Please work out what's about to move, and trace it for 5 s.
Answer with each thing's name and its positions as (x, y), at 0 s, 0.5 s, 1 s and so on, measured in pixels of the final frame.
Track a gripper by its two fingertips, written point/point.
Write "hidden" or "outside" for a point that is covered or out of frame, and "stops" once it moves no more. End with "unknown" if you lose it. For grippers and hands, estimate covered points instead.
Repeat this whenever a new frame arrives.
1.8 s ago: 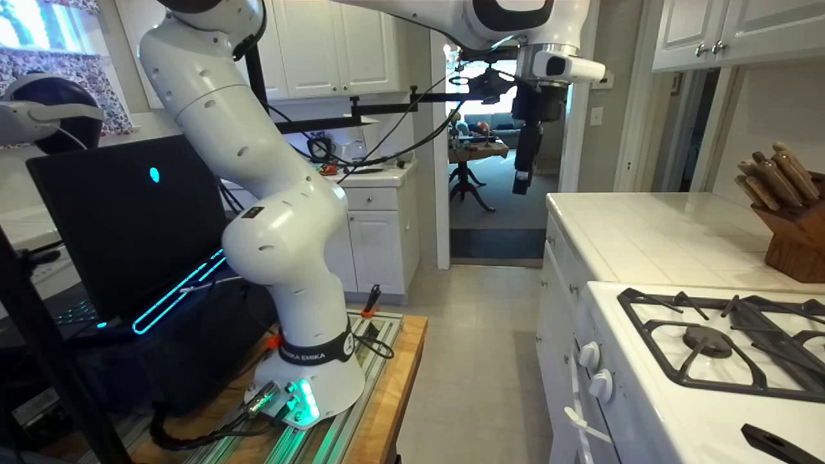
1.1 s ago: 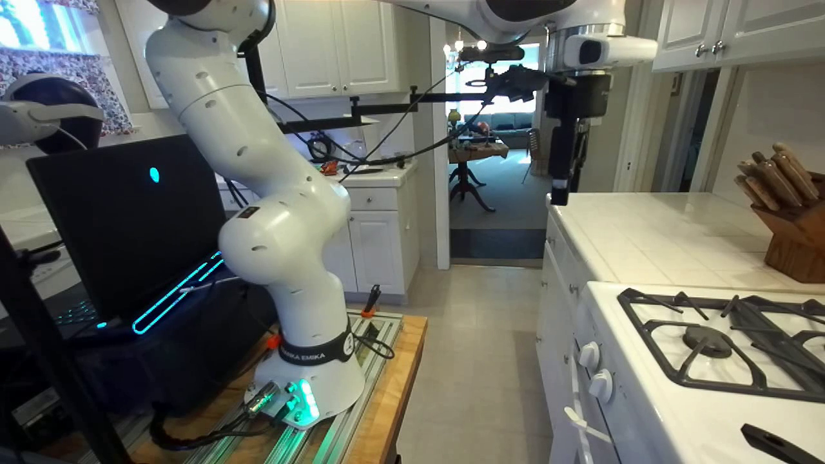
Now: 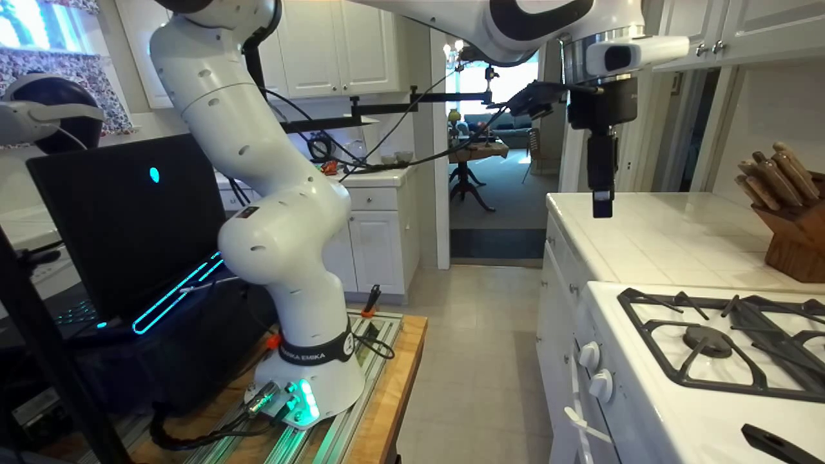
gripper: (605, 217)/(608, 202) (672, 230)/(684, 203) (707, 269)/(722, 232) (721, 305)/(749, 268) (739, 310)/(747, 266) (812, 350)/(787, 294) outside outside outside outside outside

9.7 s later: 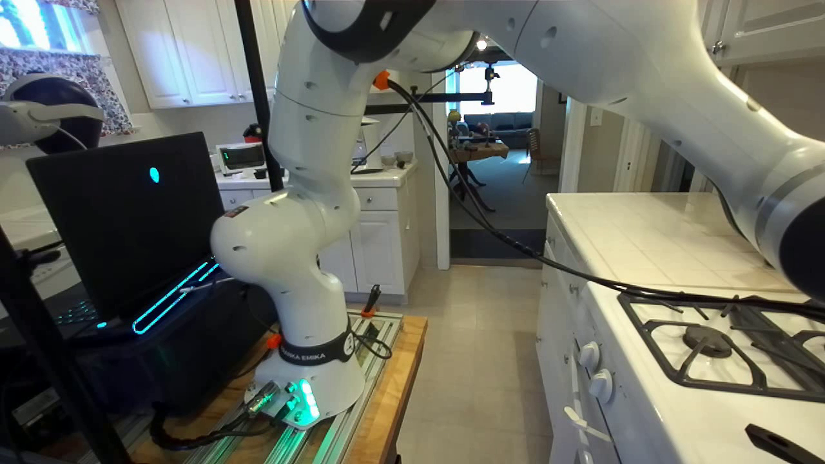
silver pot lid with black knob: hidden hidden hidden hidden hidden (813, 360) (791, 344) (768, 326) (745, 308) (724, 293) (706, 283)
gripper: outside outside outside outside outside outside outside/(821, 332) (818, 338)/(796, 328) (772, 303)/(753, 295) (724, 274)/(707, 269) (709, 267)/(693, 262)

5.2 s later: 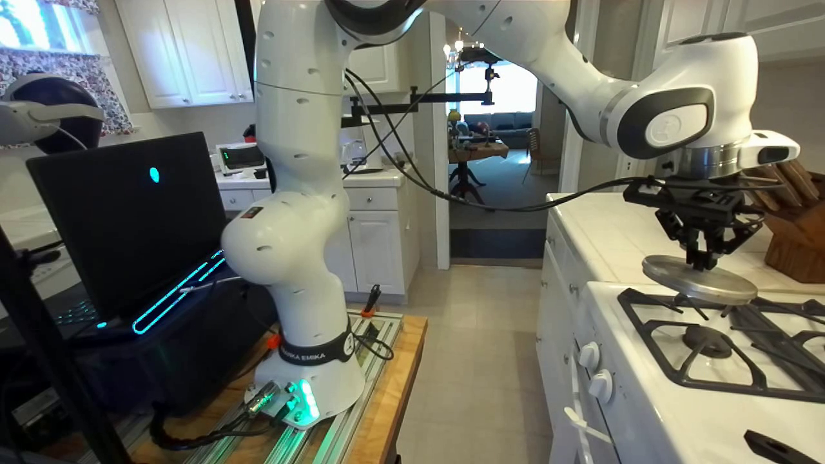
silver pot lid with black knob: (699, 278) (698, 278) (690, 269) (679, 269) (669, 268) (662, 267) (659, 270) stops
gripper: (709, 267)/(694, 262) (708, 266)/(692, 262) (698, 259)/(683, 256) (686, 259)/(672, 256) (676, 258)/(663, 256) (669, 257)/(656, 256) (667, 261)/(655, 259) (663, 263)/(651, 261) (663, 263)/(651, 261) (662, 263)/(650, 261) (664, 269)/(643, 264)

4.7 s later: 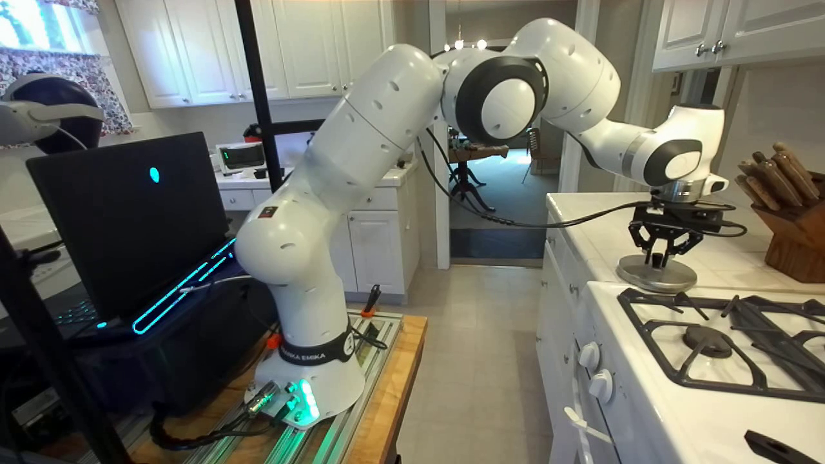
gripper: (663, 265)/(648, 262) (667, 269)/(640, 263) (683, 262)/(638, 254) (706, 247)/(657, 240) (739, 250)/(683, 238) (735, 270)/(688, 251) (749, 288)/(712, 263) (755, 296)/(717, 269) (751, 295)/(713, 267) (808, 327)/(786, 288) outside

